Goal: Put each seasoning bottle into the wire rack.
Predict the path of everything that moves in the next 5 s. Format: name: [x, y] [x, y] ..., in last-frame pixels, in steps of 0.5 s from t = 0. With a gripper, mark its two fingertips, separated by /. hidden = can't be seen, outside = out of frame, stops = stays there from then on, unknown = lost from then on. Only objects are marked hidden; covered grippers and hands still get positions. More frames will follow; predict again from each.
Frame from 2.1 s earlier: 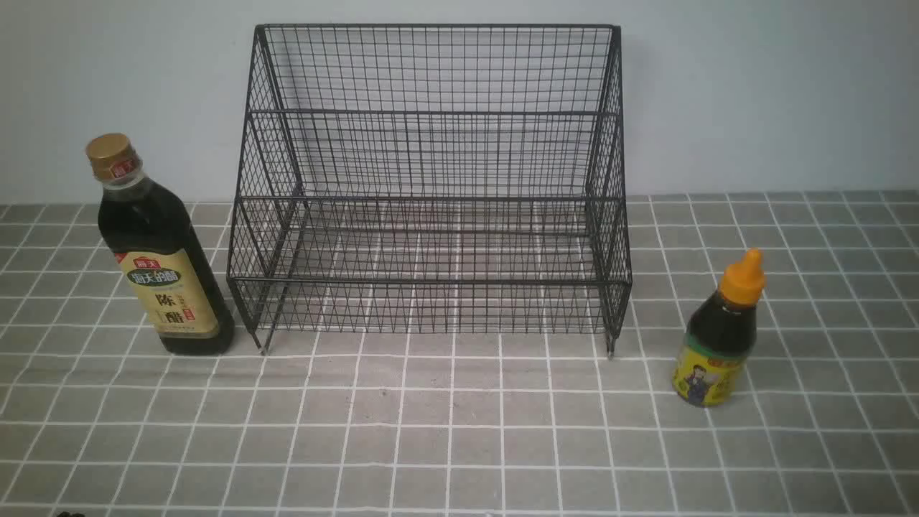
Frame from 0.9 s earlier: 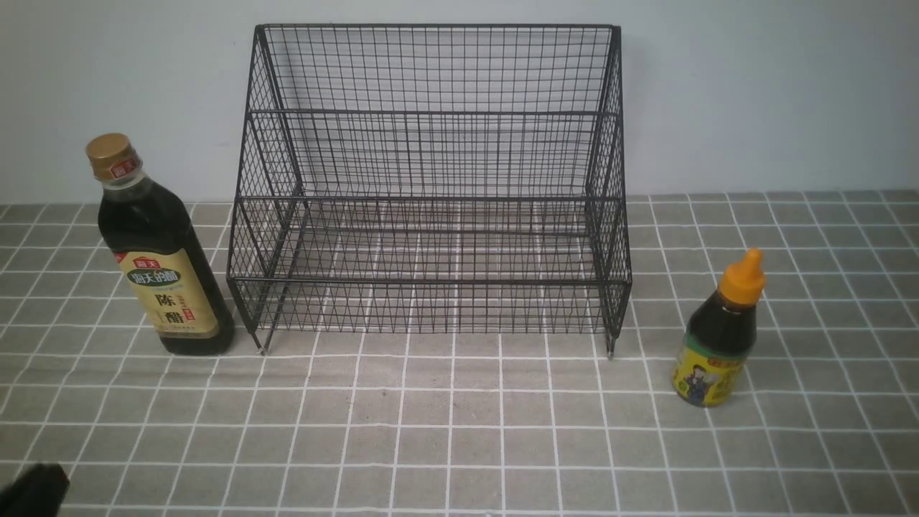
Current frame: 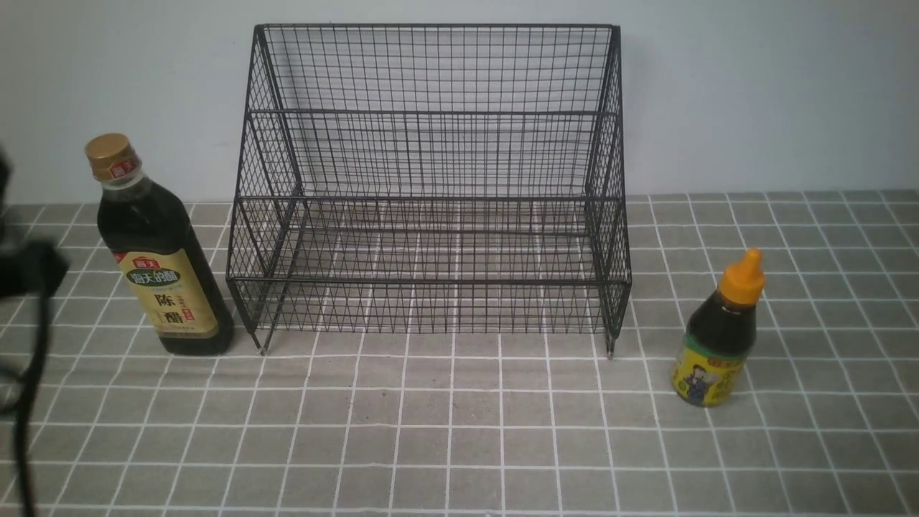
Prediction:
tall dark vinegar bottle: [161, 251] [161, 251] [161, 251] [129, 233] [115, 27] [267, 57] [254, 69] [276, 88] [303, 131] [322, 157] [327, 157]
robot's left gripper: outside outside/[40, 24] [46, 127]/[128, 118] [43, 93]/[90, 90] outside outside outside outside outside outside outside

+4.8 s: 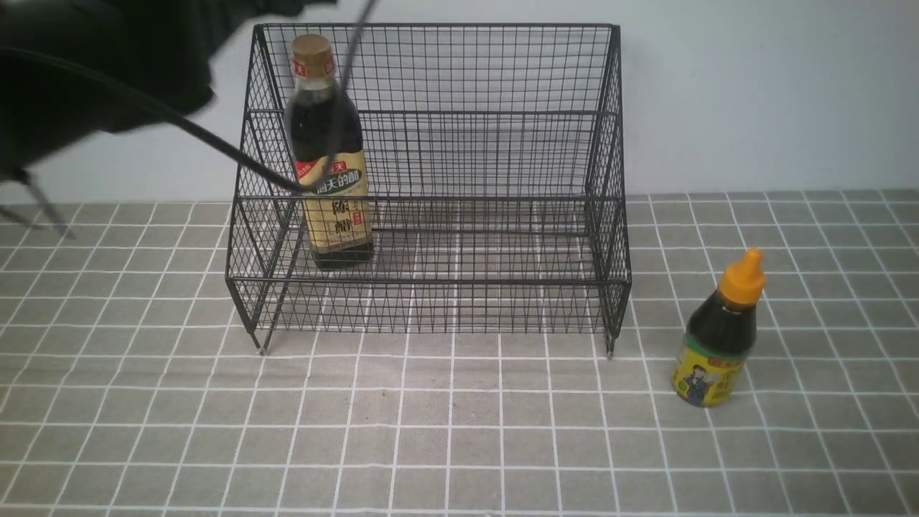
robot's left gripper: outside outside outside outside outside [433, 76]/[436, 76] [329, 330]/[332, 330] [201, 182]/[204, 182] [287, 151]/[290, 151] [289, 157]/[291, 157] [290, 139]/[292, 139]

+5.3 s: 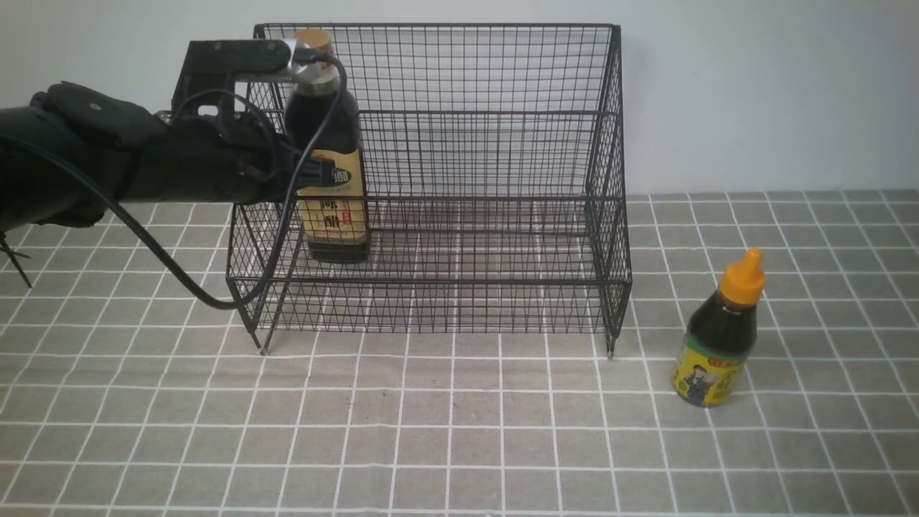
robot's left gripper: [288, 138]/[290, 138] [209, 130]/[211, 130] [54, 179]/[57, 180] outside outside outside outside stops
robot's right gripper: outside outside outside outside outside outside outside outside outside outside [870, 263]/[887, 263]

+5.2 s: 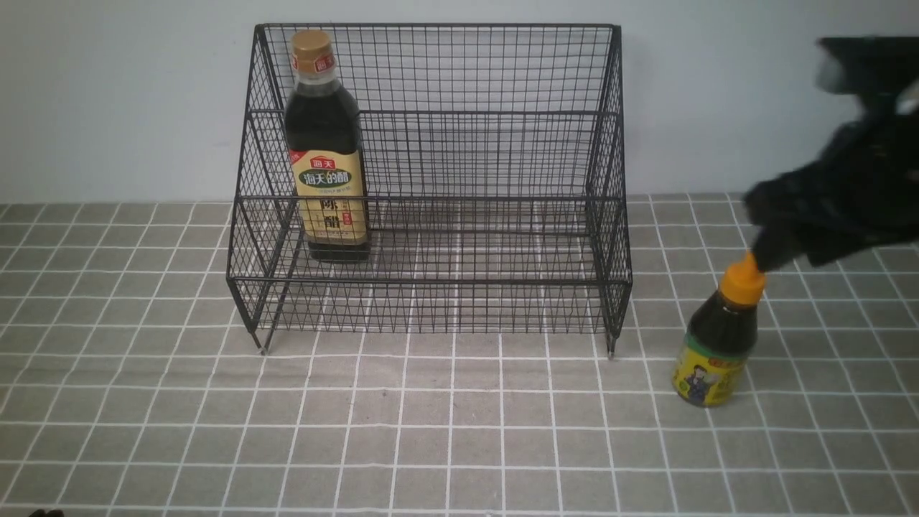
small sauce bottle with orange cap: [719, 333] [688, 259] [656, 184] [628, 156] [605, 197] [582, 238] [573, 247] stops
robot's right gripper: [768, 259]/[810, 254] [716, 303]/[764, 294] [747, 96]/[791, 89] [588, 146]/[627, 135] [571, 144]/[609, 135] [566, 199]/[601, 189] [553, 200]/[613, 183] outside outside outside outside

